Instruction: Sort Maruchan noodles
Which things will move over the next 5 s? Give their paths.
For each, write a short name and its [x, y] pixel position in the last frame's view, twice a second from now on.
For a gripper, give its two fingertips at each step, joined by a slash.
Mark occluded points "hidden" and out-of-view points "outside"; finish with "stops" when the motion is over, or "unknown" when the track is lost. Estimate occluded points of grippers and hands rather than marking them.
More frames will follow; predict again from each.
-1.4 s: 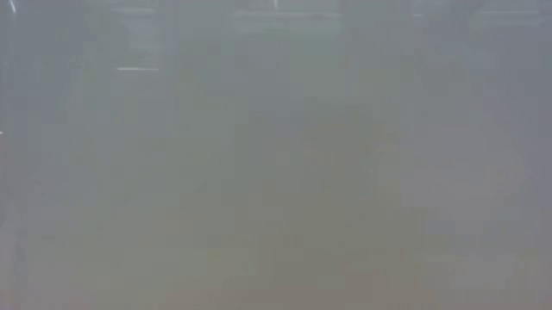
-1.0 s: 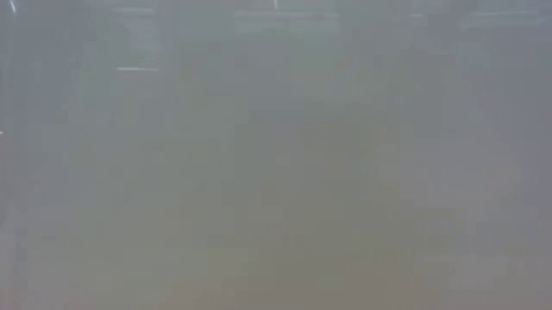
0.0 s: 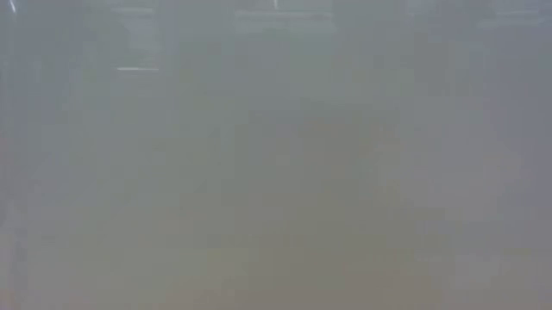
white plastic bin: [328, 155] [328, 155] [328, 155] [328, 155] [315, 155] [302, 155] [287, 155] [308, 153] [336, 151] [329, 151] [323, 151]

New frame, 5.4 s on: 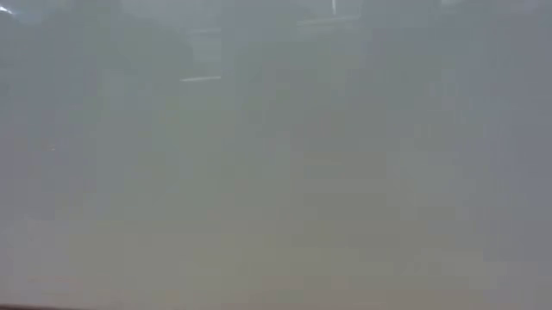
white plastic bin: [323, 151] [310, 152] [297, 154] [291, 155] [297, 155] [302, 155] [304, 155] [325, 153] [351, 152] [345, 154] [339, 156]
red noodle packet with white label: hidden hidden hidden hidden hidden hidden hidden hidden [219, 60] [196, 71] [173, 82]

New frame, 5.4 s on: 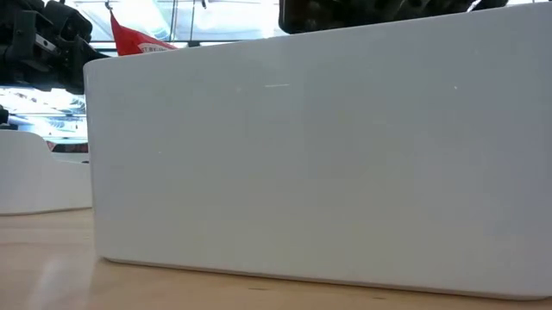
white plastic bin: [336, 157] [305, 161] stops
red noodle packet with white label: [164, 86] [142, 93] stops
right gripper: [289, 138]/[306, 138] [246, 90]/[263, 95] outside outside [308, 25]/[318, 27] [306, 60]/[315, 65] [323, 86]/[335, 90] [332, 110]/[352, 113] [339, 122]/[370, 125] [331, 141]/[363, 144] [323, 160]/[357, 162]

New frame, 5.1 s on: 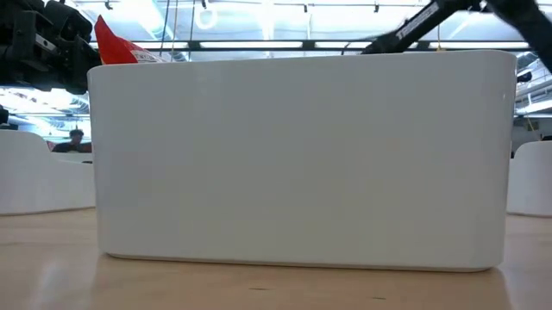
right gripper: [321, 164]/[355, 166] [334, 175]/[358, 177] [347, 186]/[361, 188] [338, 144]/[352, 146] [334, 72]/[351, 76] [386, 115]/[408, 117] [423, 155]/[448, 155] [367, 164]/[410, 165] [354, 121]/[397, 122] [358, 126]/[401, 127] [358, 157]/[401, 158]

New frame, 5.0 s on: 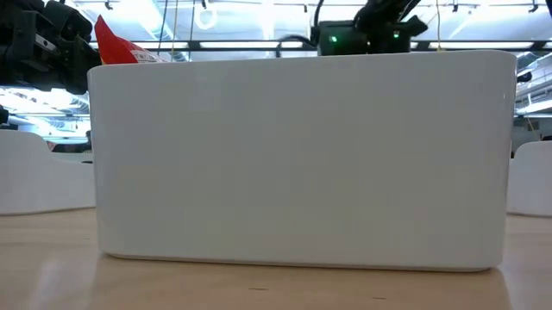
right gripper: [358, 157]/[401, 158] [367, 181]/[392, 183] [364, 150]/[387, 151] [367, 151]/[391, 153] [373, 175]/[398, 177] [370, 175]/[394, 177] [347, 143]/[370, 146] [312, 120]/[344, 123] [300, 140]/[337, 142] [293, 164]/[332, 165] [293, 166]/[332, 168]

